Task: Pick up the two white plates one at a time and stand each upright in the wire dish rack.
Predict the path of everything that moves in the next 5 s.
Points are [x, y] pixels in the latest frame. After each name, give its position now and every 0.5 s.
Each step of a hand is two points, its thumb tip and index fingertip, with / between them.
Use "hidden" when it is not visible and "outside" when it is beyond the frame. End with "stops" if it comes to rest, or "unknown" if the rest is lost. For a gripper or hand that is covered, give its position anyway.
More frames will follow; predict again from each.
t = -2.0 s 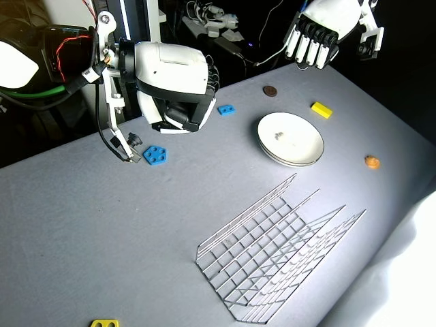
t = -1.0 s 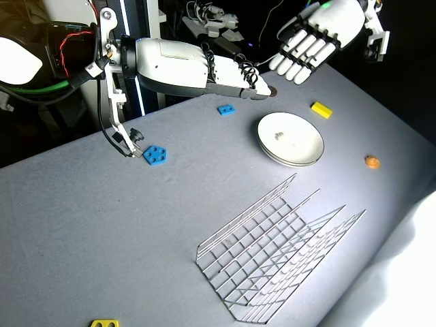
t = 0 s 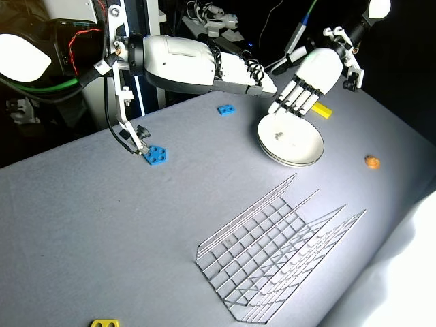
white plate: [291, 139] [291, 139] [291, 139] [290, 139] [289, 141] [282, 144] stops
left robot hand: [210, 86]/[274, 89] [211, 84]/[275, 87] [212, 83]/[276, 85] [211, 84]/[275, 87] [212, 86]/[275, 89] [212, 97]/[276, 95] [221, 126]/[282, 105] [234, 142]/[292, 121] [248, 155]/[302, 138] [254, 154]/[302, 141] [255, 152]/[289, 144]
right robot hand: [272, 72]/[270, 112] [278, 83]/[278, 123] [283, 85]/[285, 125] [281, 88]/[283, 127] [278, 90]/[280, 129] [268, 91]/[267, 134] [264, 92]/[264, 136] stops

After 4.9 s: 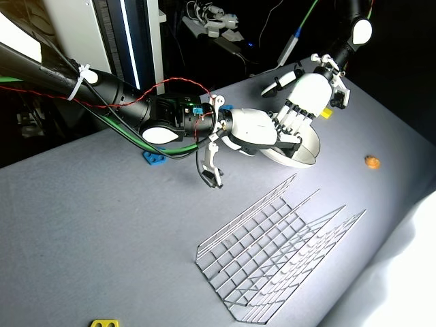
white plate: [283, 144] [281, 144] [281, 142] [280, 141] [279, 138] [278, 134] [279, 126] [287, 122] [295, 119] [304, 115] [303, 135]
left robot hand: [255, 153]/[292, 144] [253, 151]/[279, 144] [255, 149]/[279, 143] [256, 147]/[279, 142] [258, 143]/[279, 138] [259, 128]/[281, 127] [266, 108]/[285, 109] [273, 101]/[292, 105] [281, 95]/[300, 101] [289, 89]/[308, 97] [283, 106]/[308, 117]
right robot hand: [262, 95]/[266, 136] [263, 94]/[267, 136] [276, 83]/[284, 126] [289, 73]/[301, 116] [299, 63]/[315, 106] [301, 62]/[317, 106] [305, 63]/[322, 107] [305, 64]/[322, 108] [305, 65]/[323, 109] [306, 67]/[324, 110] [303, 68]/[319, 112]

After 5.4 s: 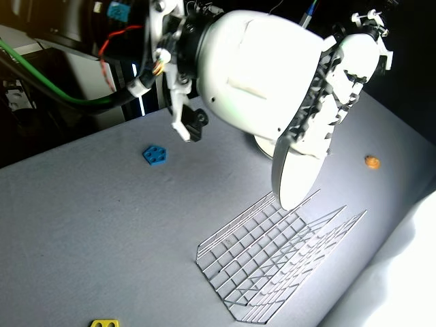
white plate: [302, 151] [291, 176] [283, 197] [278, 214] [289, 218] [296, 225] [292, 235] [286, 247] [279, 258] [274, 267] [274, 273]
wire dish rack: [277, 252] [277, 252] [277, 252] [277, 252] [277, 252] [277, 252] [277, 252] [277, 253] [276, 253] [276, 256] [279, 261]
left robot hand: [278, 119]/[308, 133] [266, 143]/[300, 153] [260, 162]/[295, 171] [258, 177]/[293, 185] [273, 185]/[310, 197] [286, 197]/[320, 214] [288, 208]/[318, 228] [287, 219]/[314, 240] [284, 230]/[307, 252] [278, 239]/[301, 263] [282, 249]/[317, 296]
right robot hand: [300, 69]/[315, 113] [292, 76]/[307, 121] [287, 82]/[299, 126] [284, 88]/[294, 131] [287, 90]/[297, 133] stops

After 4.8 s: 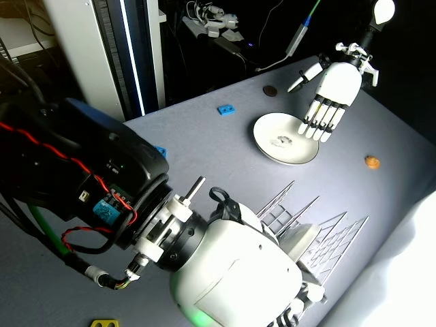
white plate: [286, 139] [286, 139] [286, 139] hidden [296, 139] [298, 138] [298, 138] [298, 138] [298, 139] [296, 140] [290, 140]
left robot hand: [279, 245]/[302, 271] [289, 249]/[339, 319] [300, 216]/[372, 276] [274, 144]/[368, 125] [237, 133]/[327, 120] [237, 138]/[310, 117] [257, 141]/[319, 121] [263, 149]/[317, 130] [269, 146]/[306, 136] [272, 145]/[294, 138] [265, 145]/[285, 139]

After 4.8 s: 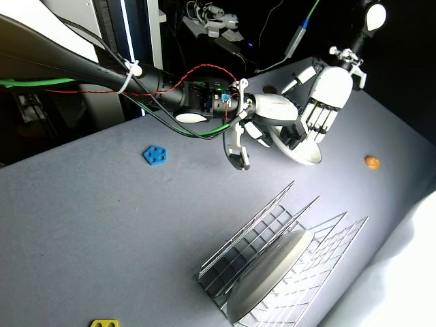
white plate: [294, 141] [283, 139] [273, 131] [274, 122] [280, 116] [290, 121] [304, 138] [308, 154] [312, 169] [308, 173] [299, 169]
left robot hand: [270, 146]/[290, 140] [259, 143]/[278, 139] [256, 125]/[276, 124] [262, 104]/[281, 108] [269, 94]/[287, 102] [276, 96]/[297, 106] [283, 108]/[312, 121] [287, 123]/[319, 136] [290, 137]/[326, 150] [287, 141]/[323, 153] [279, 137]/[313, 149]
right robot hand: [282, 93]/[298, 134] [296, 90]/[316, 133] [303, 87]/[325, 132] [304, 85]/[327, 131] [303, 84]/[323, 130] [301, 82]/[318, 129] [301, 82]/[318, 129] [300, 82]/[317, 129] [298, 82]/[316, 129] [297, 82]/[314, 129] [295, 82]/[312, 128]

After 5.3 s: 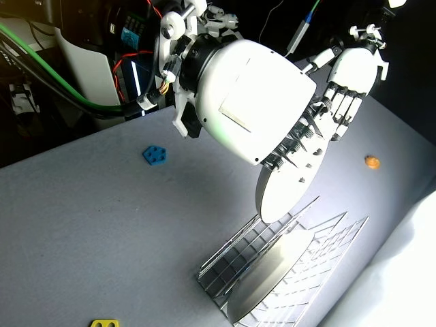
white plate: [294, 167] [289, 184] [296, 190] [295, 194] [288, 202] [282, 208] stops
left robot hand: [274, 134]/[307, 146] [272, 151]/[309, 163] [284, 160]/[320, 173] [283, 166]/[318, 180] [275, 176]/[311, 192] [269, 183]/[309, 201] [267, 185]/[313, 205] [267, 186]/[322, 200] [267, 187]/[331, 196] [269, 186]/[343, 195] [271, 185]/[353, 195]

